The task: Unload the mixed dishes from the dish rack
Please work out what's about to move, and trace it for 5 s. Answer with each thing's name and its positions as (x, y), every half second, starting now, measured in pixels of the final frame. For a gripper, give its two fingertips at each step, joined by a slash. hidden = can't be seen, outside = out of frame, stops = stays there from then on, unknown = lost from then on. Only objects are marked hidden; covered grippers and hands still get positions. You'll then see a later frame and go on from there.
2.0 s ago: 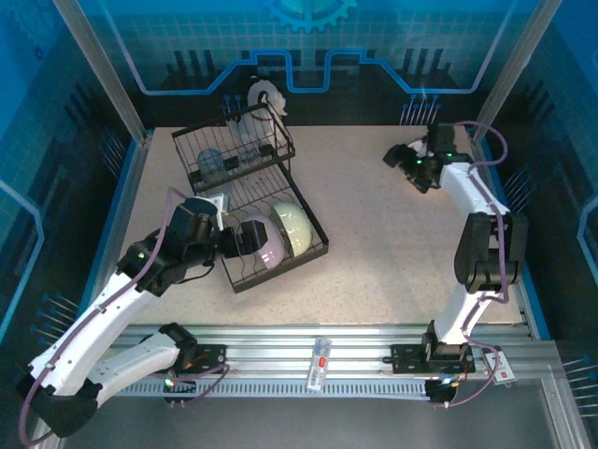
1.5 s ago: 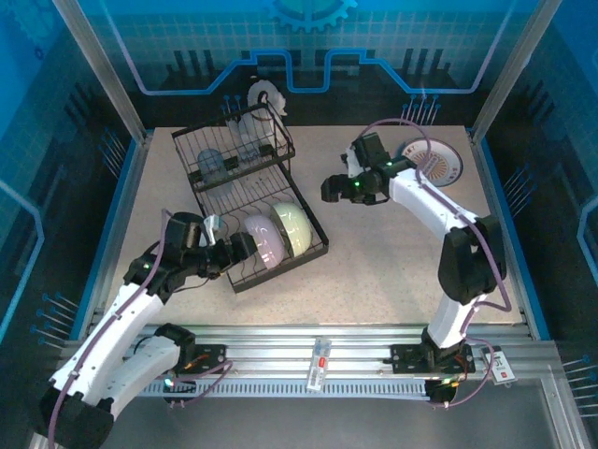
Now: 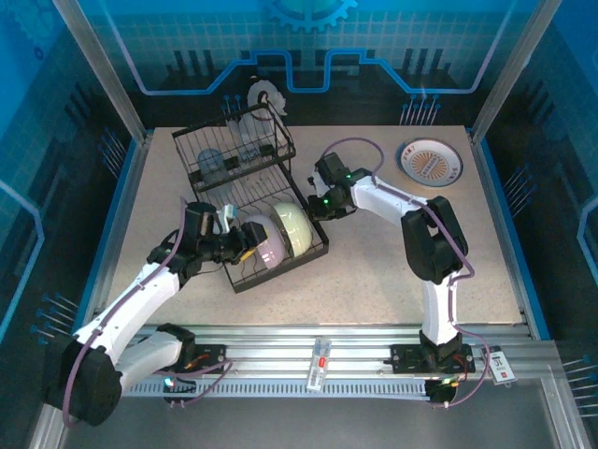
black wire dish rack: (253, 199) (264, 202) (279, 206) (281, 206) (282, 205) (283, 205) stops
purple bowl: (264, 241) (274, 246) (289, 250) (292, 250) (292, 249) (293, 249) (294, 248) (294, 248) (296, 246) stops
pale green bowl: (292, 229) (302, 236) (316, 241) (319, 241) (319, 241) (320, 240) (321, 239) (321, 239) (323, 238) stops
blue cup: (214, 171) (228, 172) (243, 173) (246, 173) (246, 173) (247, 172) stops
robot's left gripper: (255, 246)/(268, 236) (263, 241)/(274, 232) (275, 241)/(284, 233) (284, 240)/(289, 234) (287, 244)/(290, 240) (290, 241)/(291, 240) (294, 240)/(294, 239) (293, 242)/(293, 241) (296, 239)/(296, 239) (298, 237)/(298, 236) (302, 239)/(302, 239)
robot's right gripper: (313, 218)/(314, 217) (324, 225)/(325, 225) (341, 230)/(342, 230) (341, 230)/(341, 230) (341, 230)/(341, 230) (341, 230)/(341, 230) (343, 229)/(343, 229) stops

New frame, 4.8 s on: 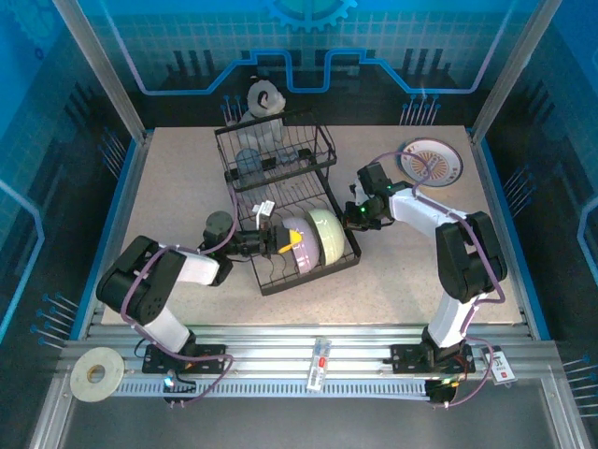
purple bowl: (300, 245) (301, 245) (302, 242) (304, 240) (298, 239) (288, 239) (282, 224) (298, 220) (315, 216) (329, 211) (333, 205)
robot's left gripper: (302, 238)/(302, 238) (303, 240)/(303, 239) (304, 239)/(304, 238) (308, 231)/(308, 230) (304, 235)/(304, 234) (291, 237)/(292, 236) (282, 227)/(282, 227) (286, 231)/(286, 232) (318, 251)/(318, 253) (325, 245)/(325, 247) (326, 239)/(326, 241)
robot's right gripper: (345, 226)/(346, 226) (345, 226)/(346, 226) (346, 226)/(346, 226) (344, 226)/(345, 226) (344, 226)/(345, 226) (344, 226)/(345, 226) (344, 225)/(348, 226) (356, 194)/(368, 198) (362, 177)/(388, 181) (360, 178)/(388, 177) (347, 199)/(372, 192)

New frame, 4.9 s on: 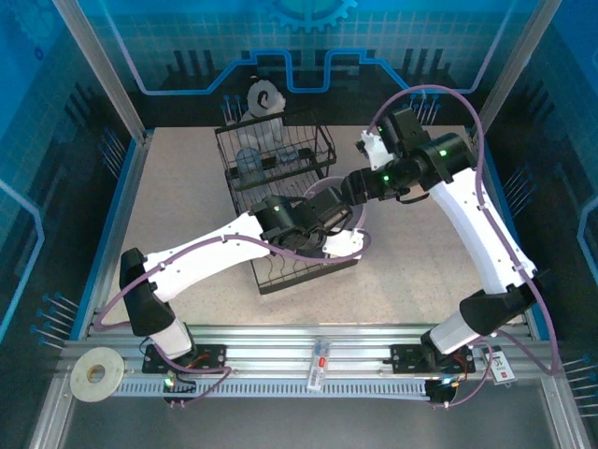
purple bowl: (334, 206) (332, 204) (331, 202) (331, 201) (345, 196) (369, 187) (392, 178) (378, 174) (371, 160) (373, 162) (375, 164)
robot's left gripper: (326, 240)/(326, 242) (325, 237)/(324, 238) (326, 235)/(325, 236) (330, 232)/(329, 235) (340, 191)/(341, 233) (300, 152)/(328, 192) (288, 169)/(317, 193) (293, 185)/(319, 201) (293, 196)/(318, 209) (296, 199)/(323, 210) (299, 199)/(326, 209)
robot's right gripper: (347, 196)/(373, 190) (349, 203)/(369, 198) (356, 202)/(366, 200) (361, 199)/(364, 198) (362, 199)/(364, 199) (404, 186)/(406, 187) (416, 193)/(418, 194) (399, 189)/(401, 190) (389, 174)/(390, 175) (391, 175)/(393, 176) (392, 176)/(395, 179)

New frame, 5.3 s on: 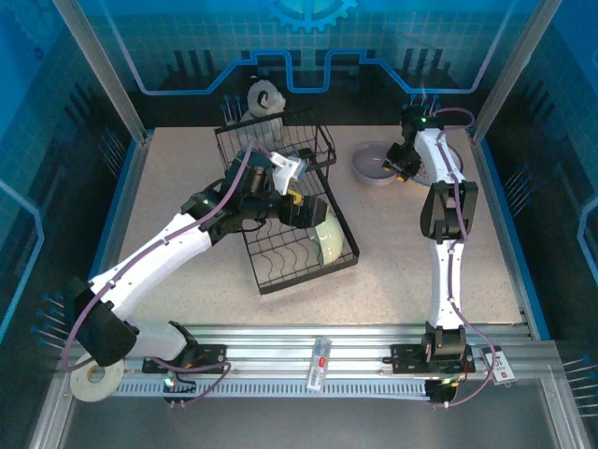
robot's left gripper: (301, 199)/(327, 209) (298, 208)/(323, 217) (303, 227)/(324, 227) (305, 232)/(325, 226) (319, 231)/(335, 224) (324, 231)/(331, 228) (327, 231)/(329, 230) (326, 234)/(327, 234) (321, 237)/(322, 237) (324, 232)/(324, 232) (326, 230)/(326, 230)
robot's right gripper: (387, 172)/(396, 177) (387, 165)/(403, 176) (373, 173)/(398, 182) (349, 211)/(369, 215) (344, 219)/(361, 222) (344, 224)/(356, 226) (344, 225)/(353, 227) (345, 226)/(352, 227) stops

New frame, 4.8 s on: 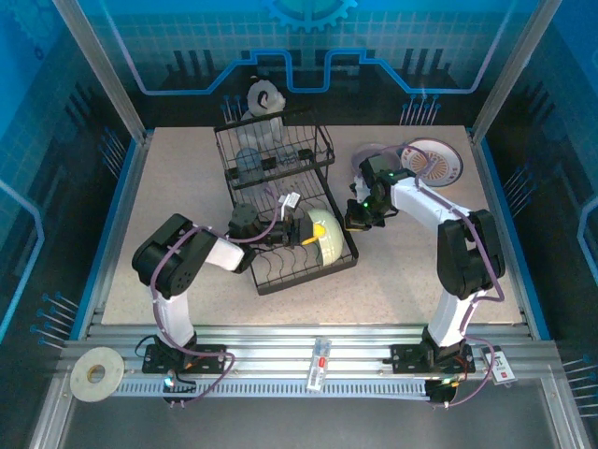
pale green bowl: (323, 237) (328, 235) (326, 238) (320, 238) (325, 235) (321, 224) (315, 218) (317, 222) (326, 220) stops
robot's left gripper: (324, 231)/(324, 231) (327, 231)/(327, 231) (327, 232)/(327, 232) (318, 235)/(318, 235) (327, 233)/(327, 233) (326, 227)/(326, 227) (315, 230)/(316, 230) (321, 252)/(321, 252) (320, 254)/(320, 255) (320, 250)/(320, 251) (320, 248)/(320, 249)
robot's right gripper: (348, 228)/(348, 228) (348, 229)/(348, 229) (347, 228)/(348, 228) (343, 229)/(343, 229) (342, 229)/(343, 229) (342, 229)/(343, 229) (349, 213)/(352, 214) (359, 184)/(378, 188) (347, 201)/(371, 198) (344, 215)/(364, 208) (351, 218)/(362, 215)

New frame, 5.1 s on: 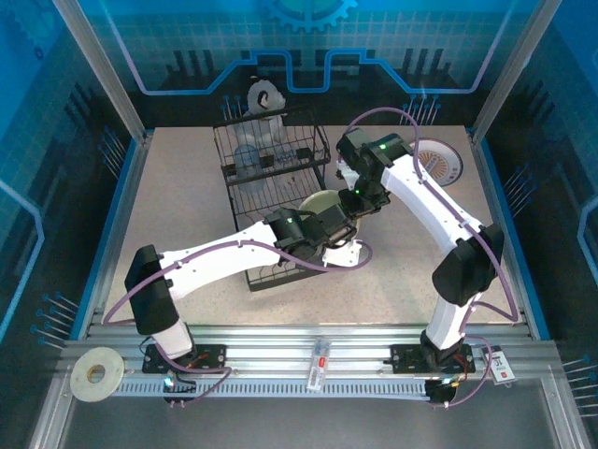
pale green bowl: (329, 218) (328, 219) (331, 217) (335, 215) (365, 189) (381, 168) (381, 148) (379, 152) (377, 155) stops
robot's left gripper: (320, 248)/(320, 249) (322, 248)/(322, 249) (327, 233)/(325, 250) (341, 203)/(347, 243) (302, 158)/(330, 187) (288, 165)/(314, 186) (280, 172)/(305, 193) (277, 175)/(302, 196) (277, 176)/(302, 197) (277, 177)/(302, 198) (276, 182)/(302, 201)
robot's right gripper: (352, 218)/(360, 216) (354, 217)/(357, 216) (353, 216)/(355, 215) (360, 215)/(362, 215) (395, 193)/(397, 194) (404, 179)/(406, 180) (402, 159)/(403, 160) (399, 161)/(401, 162) (397, 167)/(398, 168) (396, 168)/(397, 169) (392, 164)/(398, 168)

